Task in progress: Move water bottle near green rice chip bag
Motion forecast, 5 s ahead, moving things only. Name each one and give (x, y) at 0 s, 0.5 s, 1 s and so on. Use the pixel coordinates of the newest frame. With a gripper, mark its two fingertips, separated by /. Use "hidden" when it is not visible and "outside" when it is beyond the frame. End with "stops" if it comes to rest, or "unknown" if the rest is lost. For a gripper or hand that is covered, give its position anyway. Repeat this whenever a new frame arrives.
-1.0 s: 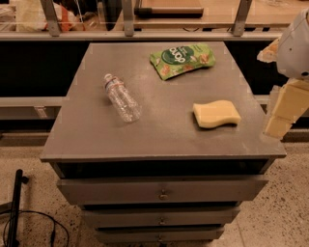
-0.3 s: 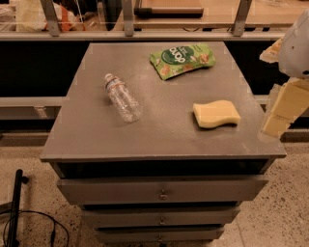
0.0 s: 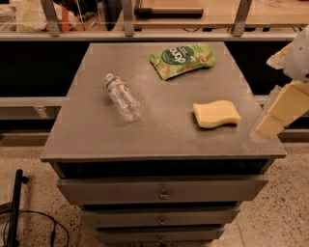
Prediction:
robot gripper with yellow fingers: (256, 137)/(268, 62) (233, 138)/(273, 73) (209, 141)/(271, 85) (194, 142)/(267, 93) (192, 141)/(266, 94) (176, 144)/(252, 107) (163, 140)/(239, 111) (142, 113)/(217, 89) (121, 102)/(194, 80) (111, 109)/(184, 85) (109, 115)/(178, 90)

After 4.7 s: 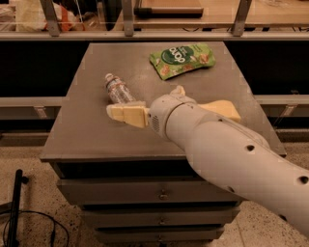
clear plastic water bottle: (124, 99) (124, 99) (124, 99) (124, 99) (124, 99) (123, 99) (123, 98) (129, 95) (145, 86) (159, 78) (169, 74)
robot gripper with yellow fingers: (108, 111)/(180, 87) (109, 116)/(178, 91) (110, 122)/(175, 95) (105, 119)/(168, 91) (101, 116)/(159, 91) (105, 111)/(145, 93) (112, 106)/(138, 94) (119, 103)/(143, 92) (133, 95)/(159, 86) (145, 87)/(172, 80) (154, 83)/(181, 77)

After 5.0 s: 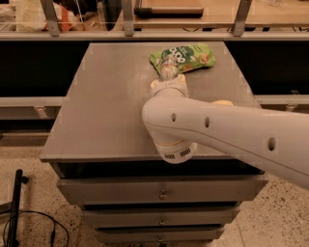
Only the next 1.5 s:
clear plastic water bottle: (169, 74) (164, 77) (159, 80) (155, 82)
robot gripper with yellow fingers: (154, 83)/(181, 77) (148, 88)/(189, 78) (141, 92)/(197, 79) (137, 95)/(202, 79)

